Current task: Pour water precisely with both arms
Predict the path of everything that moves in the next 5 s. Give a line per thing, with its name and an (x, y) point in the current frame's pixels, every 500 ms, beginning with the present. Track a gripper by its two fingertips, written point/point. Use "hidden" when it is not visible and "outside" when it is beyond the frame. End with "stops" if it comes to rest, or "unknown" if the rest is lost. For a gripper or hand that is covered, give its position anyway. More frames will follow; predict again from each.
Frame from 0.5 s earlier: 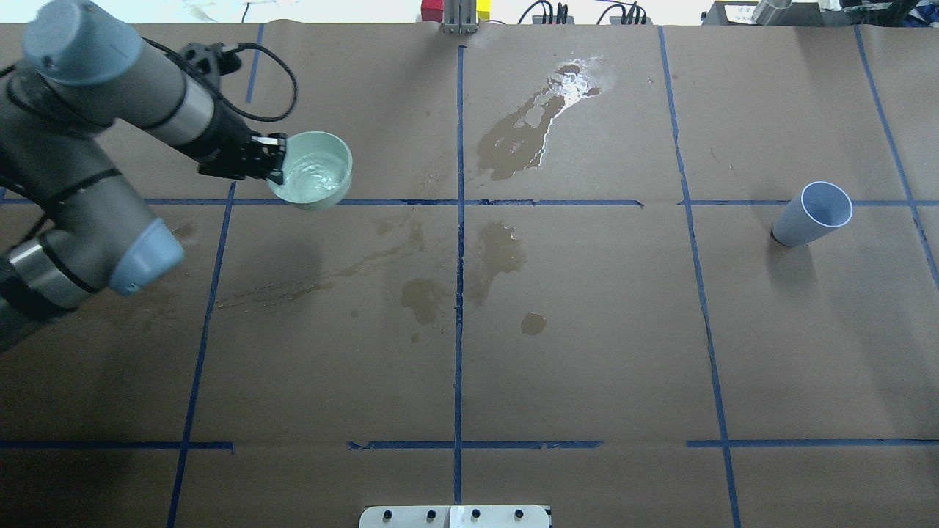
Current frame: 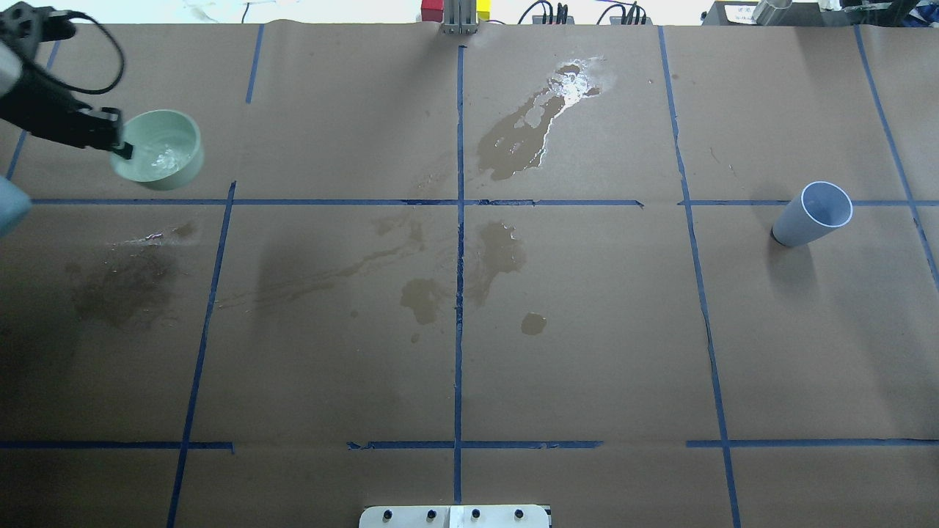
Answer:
pale green bowl: (159, 150) (132, 177) (105, 205) (116, 228) (124, 234) stops
robot's left gripper: (124, 154)/(126, 154) (57, 186)/(58, 187) (55, 207)/(56, 207) (90, 231)/(91, 231) (89, 237)/(107, 235) (61, 233)/(99, 229) outside/(35, 193) outside outside outside outside

